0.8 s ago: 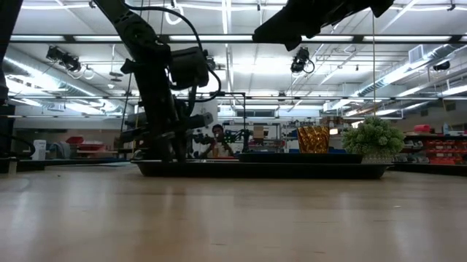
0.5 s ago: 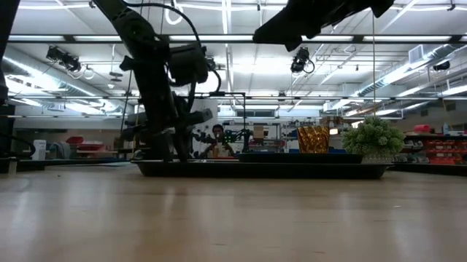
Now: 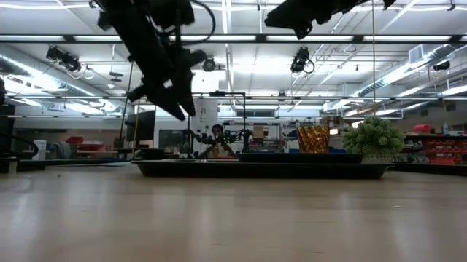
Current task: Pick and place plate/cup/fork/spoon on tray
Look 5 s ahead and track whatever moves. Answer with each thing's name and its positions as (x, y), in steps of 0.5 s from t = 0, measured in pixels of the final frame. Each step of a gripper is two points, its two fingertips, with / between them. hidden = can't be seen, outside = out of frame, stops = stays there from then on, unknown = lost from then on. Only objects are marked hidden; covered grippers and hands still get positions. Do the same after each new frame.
robot's left gripper: (185, 120)/(194, 116) (204, 73)/(207, 70) (211, 58)/(210, 58) (205, 51)/(203, 51) (188, 26)/(184, 22) (161, 13)/(156, 7) outside outside outside (80, 52)/(72, 45) (80, 43)/(72, 36)
robot's right gripper: (268, 20)/(266, 25) (281, 26)/(279, 32) (312, 23)/(309, 29) (329, 31)/(327, 37) (333, 48)/(332, 54) (332, 55)/(332, 60) stops

